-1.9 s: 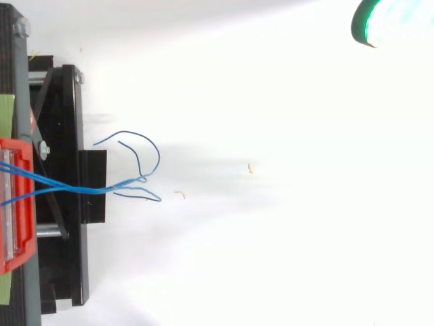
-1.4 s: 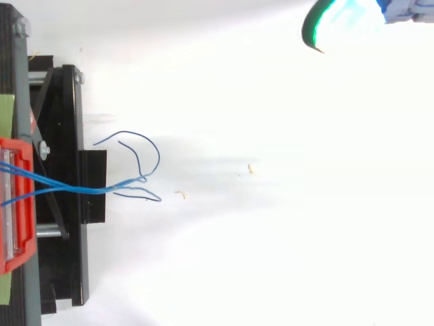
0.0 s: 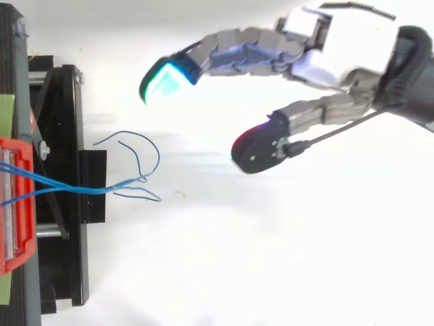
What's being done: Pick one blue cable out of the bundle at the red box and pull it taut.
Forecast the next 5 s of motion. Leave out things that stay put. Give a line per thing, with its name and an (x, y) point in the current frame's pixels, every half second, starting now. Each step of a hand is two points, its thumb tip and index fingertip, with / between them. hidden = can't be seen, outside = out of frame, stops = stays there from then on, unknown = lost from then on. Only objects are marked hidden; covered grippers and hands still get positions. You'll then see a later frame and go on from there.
blue cable: (92, 192) (92, 192) (92, 192) (92, 195) (92, 198) stops
blue cable: (102, 191) (102, 191) (102, 191) (103, 195) (102, 199) stops
blue cable: (94, 190) (94, 190) (94, 190) (94, 193) (94, 197) stops
robot hand with glowing fingertips: (237, 155)/(155, 98) (181, 180)/(115, 139) (152, 209)/(99, 174) (145, 229)/(98, 196) (138, 240)/(95, 209) (132, 236)/(94, 209) (128, 225)/(95, 203) (124, 213)/(96, 196) (123, 216)/(96, 198) (122, 227)/(95, 208) (123, 220)/(95, 201)

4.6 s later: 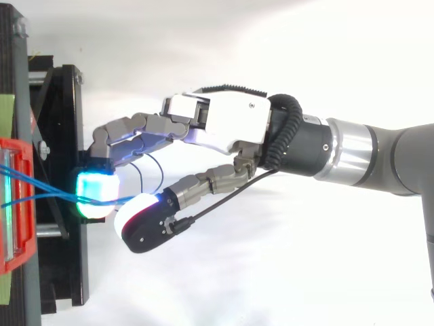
blue cable: (92, 202) (92, 199) (92, 200) (94, 201) (97, 203) (100, 205) (109, 207) (118, 208) (120, 210) stops
blue cable: (103, 203) (102, 198) (103, 200) (105, 200) (108, 201) (111, 202) (120, 205) (127, 205) stops
blue cable: (94, 201) (94, 198) (94, 198) (97, 198) (100, 198) (104, 198) (115, 201) (124, 202) stops
robot hand with glowing fingertips: (122, 229)/(95, 210) (123, 217)/(96, 199) (121, 214)/(98, 199) (117, 216)/(98, 203) (116, 216)/(96, 206) (115, 217)/(95, 209) (120, 221)/(102, 211) (128, 226)/(108, 212) (141, 237)/(116, 214) (142, 240)/(119, 217) (140, 244)/(119, 223)

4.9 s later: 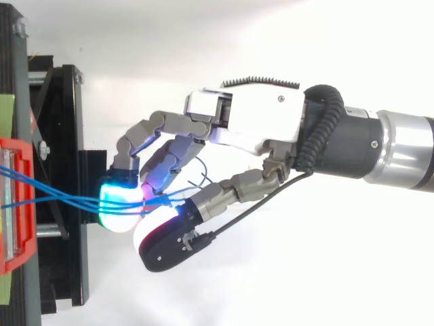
blue cable: (119, 213) (118, 212) (119, 207) (119, 206) (119, 205) (119, 200) (119, 197) (119, 196) (116, 217) (117, 216) (118, 209)
blue cable: (127, 207) (127, 205) (127, 202) (127, 201) (127, 201) (127, 195) (128, 193) (129, 192) (129, 188) stops
blue cable: (123, 204) (123, 202) (123, 198) (124, 196) (124, 194) (124, 190) (125, 188) (125, 184) stops
robot hand with glowing fingertips: (141, 247)/(119, 223) (134, 232)/(121, 223) (140, 241)/(124, 219) (137, 234)/(125, 217) (131, 222)/(126, 216) (124, 211)/(122, 213) (120, 211)/(119, 210) (117, 213)/(117, 207) (128, 232)/(118, 207) (123, 223)/(117, 207) (116, 212)/(117, 206)

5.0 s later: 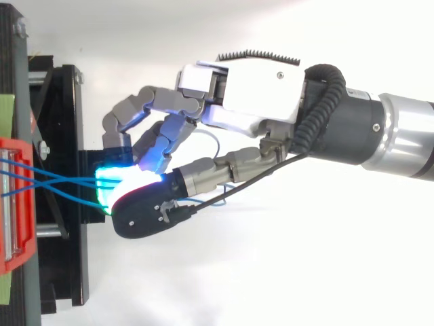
blue cable: (118, 209) (118, 211) (118, 210) (118, 209) (118, 208) (116, 220) (114, 233) (114, 234) (114, 231) (113, 234) (113, 236)
robot hand with glowing fingertips: (116, 212)/(117, 206) (121, 223)/(119, 206) (111, 194)/(116, 206) (110, 200)/(115, 206) (112, 205)/(116, 204) (128, 226)/(117, 203) (127, 222)/(116, 202) (118, 211)/(117, 201) (116, 210)/(119, 201) (115, 206)/(119, 202) (113, 202)/(119, 202)

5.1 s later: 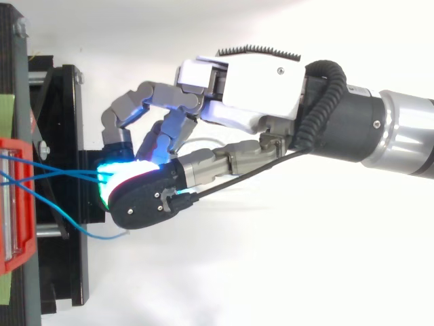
robot hand with glowing fingertips: (113, 201)/(119, 202) (119, 221)/(119, 203) (115, 207)/(117, 203) (111, 206)/(116, 203) (112, 209)/(116, 202) (111, 202)/(114, 199) (115, 214)/(116, 200) (111, 199)/(114, 199) (114, 207)/(112, 197) (120, 221)/(111, 195) (126, 236)/(109, 193)

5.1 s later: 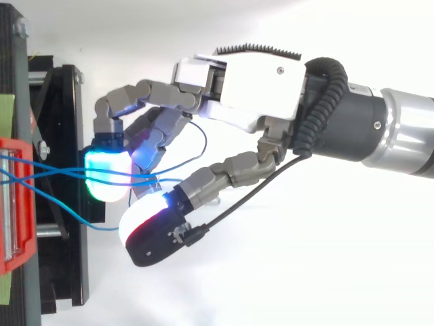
robot hand with glowing fingertips: (128, 239)/(108, 192) (113, 212)/(100, 189) (110, 207)/(104, 190) (108, 209)/(107, 194) (105, 210)/(108, 197) (105, 215)/(108, 197) (114, 236)/(109, 197) (100, 211)/(109, 196) (98, 207)/(108, 197) (95, 203)/(107, 199) (93, 200)/(106, 200)

